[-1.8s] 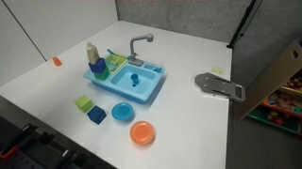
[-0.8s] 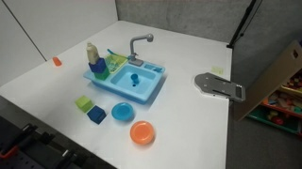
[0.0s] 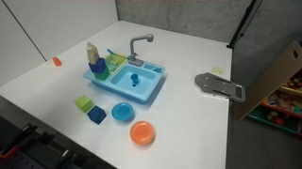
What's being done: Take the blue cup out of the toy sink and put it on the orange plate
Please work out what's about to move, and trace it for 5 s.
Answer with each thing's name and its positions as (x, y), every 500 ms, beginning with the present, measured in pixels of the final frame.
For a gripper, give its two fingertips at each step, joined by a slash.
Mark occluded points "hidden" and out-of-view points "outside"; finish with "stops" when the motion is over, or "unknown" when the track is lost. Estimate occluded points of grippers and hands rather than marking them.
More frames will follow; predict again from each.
gripper: outside outside outside (108, 24)/(95, 16) (119, 50)/(107, 41) (122, 55)/(110, 47) (123, 60)/(111, 51) (127, 68)/(116, 59) (130, 77)/(119, 69) (134, 83)/(123, 74) (137, 82)/(127, 74)

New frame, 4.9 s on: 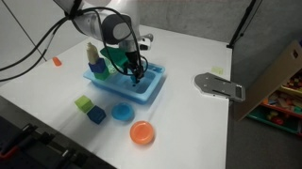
blue cup: (135, 78) (135, 78) (135, 78) (135, 76) (134, 70) (133, 65) (131, 67) (128, 77) (128, 91) (135, 107) (141, 120)
gripper: (137, 83)/(126, 75) (138, 80)/(127, 72) (139, 80)/(128, 73) (138, 81)/(133, 77) (138, 72)/(133, 69) (136, 67)/(131, 64) (136, 69)/(130, 65) (132, 79)/(126, 74) (133, 95)/(127, 90) (138, 111)/(133, 104) (145, 125)/(140, 118)

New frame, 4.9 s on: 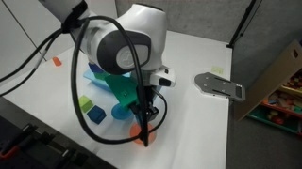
blue cup: (141, 119) (142, 125) (142, 127) (141, 127) stops
gripper: (145, 124)/(140, 116) (146, 131)/(141, 123) (145, 134)/(140, 126) (144, 133)/(139, 126) (145, 134)/(140, 126) (146, 135)/(138, 123) (148, 132)/(136, 116) (146, 118)/(133, 104) (135, 100)/(121, 89) (123, 81)/(108, 71) (111, 54)/(95, 46)

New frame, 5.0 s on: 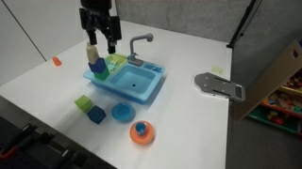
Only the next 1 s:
gripper: (111, 54)/(95, 46) (101, 17)/(83, 12) outside

